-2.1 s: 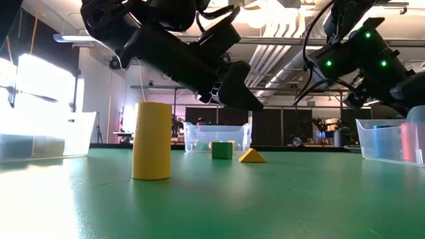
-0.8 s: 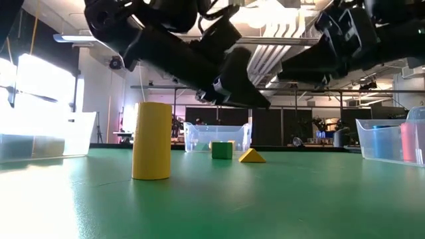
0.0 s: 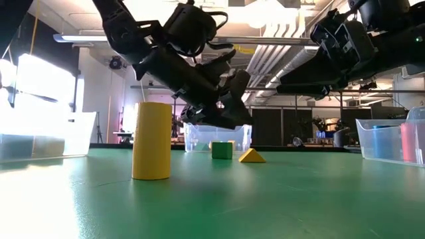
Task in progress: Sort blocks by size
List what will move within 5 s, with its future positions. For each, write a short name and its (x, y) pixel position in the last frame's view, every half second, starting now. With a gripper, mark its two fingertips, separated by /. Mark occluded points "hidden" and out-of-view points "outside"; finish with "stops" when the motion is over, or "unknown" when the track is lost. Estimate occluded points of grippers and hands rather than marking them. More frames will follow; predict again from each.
green cube: (222, 150) (222, 150) (222, 150) (223, 150) (225, 148) (214, 125) (130, 72) (53, 89) (37, 108) hidden hidden
robot's left gripper: (236, 127)/(252, 124) (225, 135)/(242, 133) (217, 138)/(235, 134) (216, 141)/(234, 138) (220, 148)/(235, 147) (228, 126)/(234, 125) (123, 66)/(123, 63) (53, 87)/(60, 88) (36, 106)/(51, 109) (37, 105)/(56, 108) (125, 24)/(138, 17)

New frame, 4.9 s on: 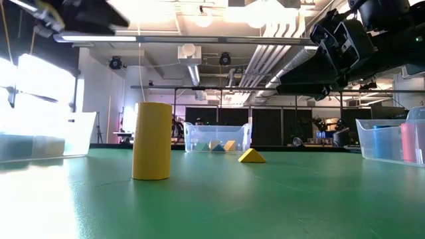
yellow triangular block: (252, 156) (252, 156) (252, 156) (252, 156) (252, 156) (251, 155) (250, 152) (217, 119) (213, 136) (214, 144) (215, 145)
robot's left gripper: (117, 32)/(129, 25) (166, 66)/(175, 62) (241, 94)/(250, 89) (249, 118)/(259, 116) (246, 122)/(256, 122) (221, 99)/(229, 99) (199, 119)/(205, 122) (170, 131)/(176, 139) (169, 129)/(176, 136) stops
robot's right gripper: (279, 82)/(276, 91) (279, 80)/(276, 89) (279, 82)/(276, 91) (285, 94)/(280, 101) (272, 141)/(269, 141) (250, 157)/(246, 156) (246, 156)/(244, 154) (207, 107)/(209, 108) (208, 136)/(210, 137) (206, 140)/(210, 141) (203, 115)/(206, 117)

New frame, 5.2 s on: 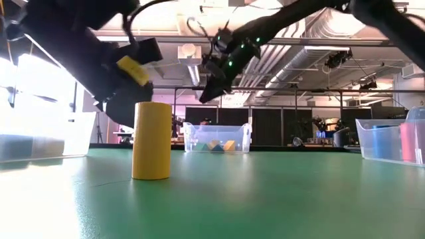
yellow cylinder: (152, 141) (152, 141) (152, 141) (151, 141) (150, 141) (150, 141) (150, 141) (160, 127) (186, 92) (211, 57) hidden
robot's left gripper: (158, 128)/(165, 136) (128, 146)/(134, 152) (144, 155)/(148, 158) (142, 165)/(130, 176) (117, 134)/(87, 132) (137, 83)/(110, 63) (166, 126)/(152, 120) (178, 130)/(172, 125) (173, 119)/(168, 113) (209, 63)/(212, 57) outside
robot's right gripper: (200, 102)/(202, 103) (215, 90)/(215, 91) (262, 94)/(261, 95) (271, 88)/(271, 90) (271, 88)/(271, 89) (270, 86)/(270, 88) (270, 85)/(270, 87) (270, 85)/(270, 87) (272, 86)/(271, 87) (276, 82)/(275, 83) (271, 27)/(264, 34)

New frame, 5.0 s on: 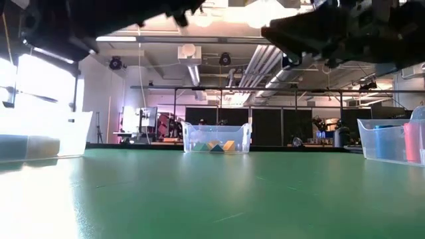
yellow cylinder: hidden hidden hidden hidden hidden (349, 46) (395, 59) hidden hidden hidden hidden
robot's left gripper: outside outside outside outside (218, 4)/(231, 1) (216, 26)/(229, 26) (217, 36)/(229, 36) stops
robot's right gripper: (271, 27)/(264, 34) outside outside outside (258, 7)/(255, 16) (367, 34)/(365, 38) outside outside outside outside outside

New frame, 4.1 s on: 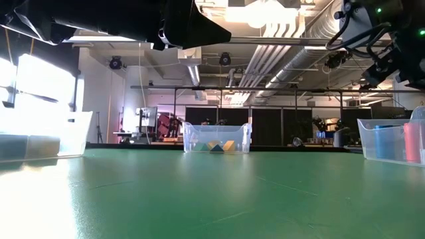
robot's left gripper: (217, 37)/(230, 37) (217, 37)/(230, 37) (217, 37)/(230, 37) (218, 38)/(230, 38) (219, 42)/(232, 37) (243, 38)/(253, 25) (213, 47)/(220, 38) (173, 59)/(179, 50) (144, 56)/(145, 45) (125, 60)/(125, 51) (111, 64)/(109, 54)
robot's right gripper: outside outside outside outside (378, 105)/(370, 104) (300, 62)/(293, 70) (324, 38)/(315, 50) (347, 39)/(334, 53) (349, 33)/(337, 43) (355, 30)/(341, 41) (364, 24)/(347, 36)

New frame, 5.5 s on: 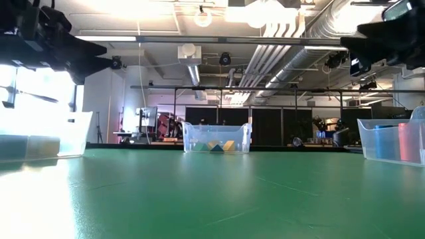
robot's left gripper: (114, 62)/(107, 52) (115, 64)/(110, 56) (115, 66)/(111, 58) (110, 64)/(97, 57) (111, 75)/(98, 68) (111, 75)/(98, 67) (109, 50)/(97, 40) stops
robot's right gripper: (358, 30)/(343, 41) (339, 59)/(331, 68) stops

